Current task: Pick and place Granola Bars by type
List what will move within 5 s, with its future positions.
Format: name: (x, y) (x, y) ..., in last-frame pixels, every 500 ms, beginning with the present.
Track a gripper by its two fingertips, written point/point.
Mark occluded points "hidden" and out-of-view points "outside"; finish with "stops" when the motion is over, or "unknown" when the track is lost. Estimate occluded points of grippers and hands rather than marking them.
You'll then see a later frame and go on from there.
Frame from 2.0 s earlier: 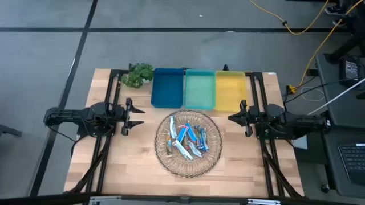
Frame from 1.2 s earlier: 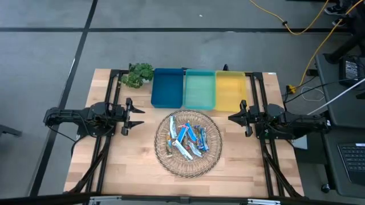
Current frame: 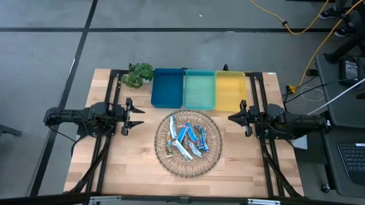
robot's left gripper: (145, 113)/(144, 122) (145, 113)/(144, 122) (145, 113)/(144, 122) (145, 113)/(144, 121) (142, 101)/(142, 108) (142, 99)/(141, 105) (157, 107)/(155, 113) (169, 133)/(169, 138) (167, 146)/(171, 149) (167, 145)/(172, 147) (167, 143)/(171, 145)
robot's right gripper: (228, 118)/(228, 117) (228, 118)/(228, 117) (228, 118)/(228, 117) (229, 117)/(229, 116) (235, 113)/(234, 111) (239, 109)/(239, 108) (231, 110)/(231, 109) (230, 110)/(230, 109) stops

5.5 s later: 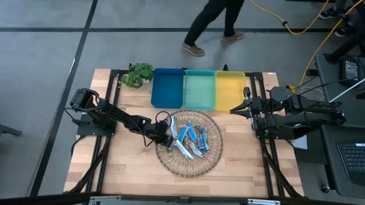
orange and blue granola bar: (171, 143) (171, 141) (171, 131) (164, 116) (156, 101) (153, 84) (159, 75) (166, 77) (168, 84) (169, 90) (168, 92)
robot's left gripper: (170, 143)/(171, 144) (171, 143)/(172, 143) (173, 131)/(173, 131) (166, 118)/(166, 119) (157, 103)/(157, 104) (150, 80)/(150, 81) (162, 73)/(162, 73) (166, 77)/(167, 78) (168, 84)/(168, 85) (168, 91)/(169, 91) (168, 93)/(169, 93)

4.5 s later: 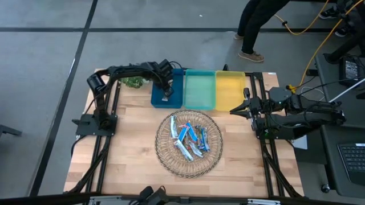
robot's left gripper: (168, 91)/(169, 91) (168, 93)/(169, 93) (168, 90)/(169, 92) (169, 87)/(171, 89) (171, 90)/(172, 93) (165, 96)/(166, 99) (156, 113)/(155, 118) (161, 132)/(160, 136) (169, 129)/(171, 132) (172, 127)/(178, 132) (170, 121)/(178, 125)

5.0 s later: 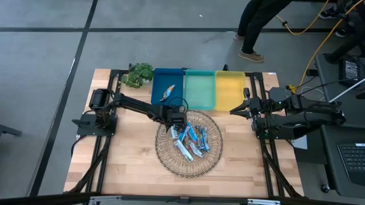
white granola bar: (173, 127) (174, 127) (175, 128) (176, 123) (178, 114) (183, 109) (187, 100) (185, 88) (178, 79) (174, 74) (170, 69)
robot's left gripper: (170, 121)/(178, 125) (170, 123)/(177, 127) (173, 125)/(177, 127) (181, 125)/(183, 127) (181, 114)/(182, 115) (185, 105)/(186, 106) (191, 100)/(192, 101) (188, 86)/(189, 87) (180, 79)/(181, 80) (175, 74)/(176, 76) (170, 67)/(171, 69)

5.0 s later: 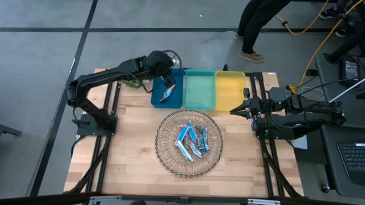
white granola bar: (170, 69) (169, 74) (168, 79) (169, 80) (170, 82) (169, 84) (168, 85) stops
robot's left gripper: (170, 67)/(171, 69) (170, 70)/(170, 71) (169, 77)/(170, 78) (171, 77)/(171, 78) (172, 82)/(173, 83) (170, 82)/(171, 83) (170, 83)/(170, 84) (167, 84)/(169, 87) (168, 82)/(171, 87) (175, 89)/(176, 95) (177, 116)/(176, 123)

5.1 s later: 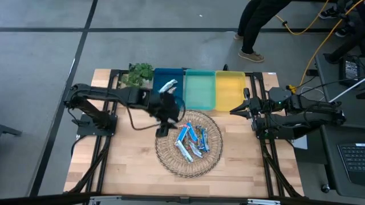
white and blue granola bar: (184, 151) (184, 151) (184, 151) (184, 151) (185, 151) (185, 151) (188, 149) (188, 134) (183, 103) (178, 82) (173, 76)
robot's left gripper: (178, 122)/(177, 129) (182, 140)/(179, 146) (187, 147)/(183, 156) (187, 146)/(183, 156) (186, 147)/(184, 155) (185, 150)/(184, 153) (186, 152)/(185, 154) (193, 139)/(193, 141) (190, 109)/(190, 111) (174, 69)/(175, 71) (170, 63)/(171, 64)

